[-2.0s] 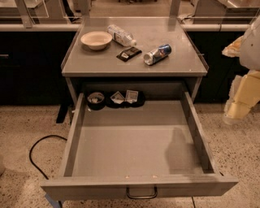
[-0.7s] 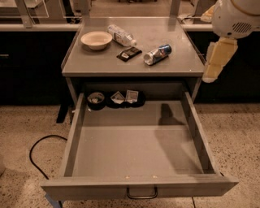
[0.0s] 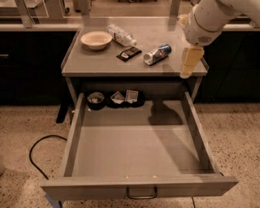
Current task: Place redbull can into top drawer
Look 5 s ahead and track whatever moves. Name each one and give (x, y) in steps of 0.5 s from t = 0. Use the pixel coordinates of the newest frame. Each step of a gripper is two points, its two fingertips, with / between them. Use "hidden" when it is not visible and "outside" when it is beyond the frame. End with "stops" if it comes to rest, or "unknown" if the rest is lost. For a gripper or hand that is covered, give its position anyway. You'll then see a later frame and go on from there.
robot gripper: (184, 76)/(178, 18) (184, 72)/(177, 15) (182, 58)/(175, 7) (174, 51)/(168, 0) (168, 52)/(160, 1) (164, 57)/(155, 12) (163, 64)/(153, 23) (164, 67)/(152, 29) (163, 70)/(150, 34) (162, 74)/(147, 40) (161, 74)/(147, 44)

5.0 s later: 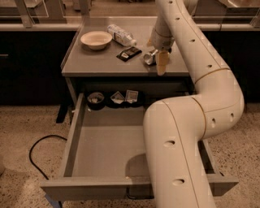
red bull can: (158, 55) (161, 57) (165, 58) (165, 58) (162, 58) (158, 58) (157, 67) (157, 69) (155, 69) (156, 82) (152, 105)
robot gripper: (161, 74)/(147, 44) (160, 73)/(150, 54) (160, 72)/(152, 57) (159, 71)/(152, 58) (154, 70)/(148, 57) (150, 69)/(145, 56) (148, 78)/(141, 65) (147, 81)/(140, 68) (145, 81)/(138, 69) (146, 94)/(138, 81) (145, 118)/(135, 104)

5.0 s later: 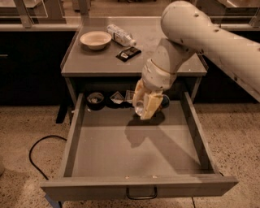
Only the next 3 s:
red bull can: (152, 105) (143, 121) (145, 125) (139, 134) (129, 136) stops
robot gripper: (145, 118)/(135, 104) (137, 133)/(127, 120) (139, 137)/(129, 124) (130, 146)/(123, 132) (117, 148)/(114, 134) (118, 148)/(114, 134) (117, 145)/(113, 132)

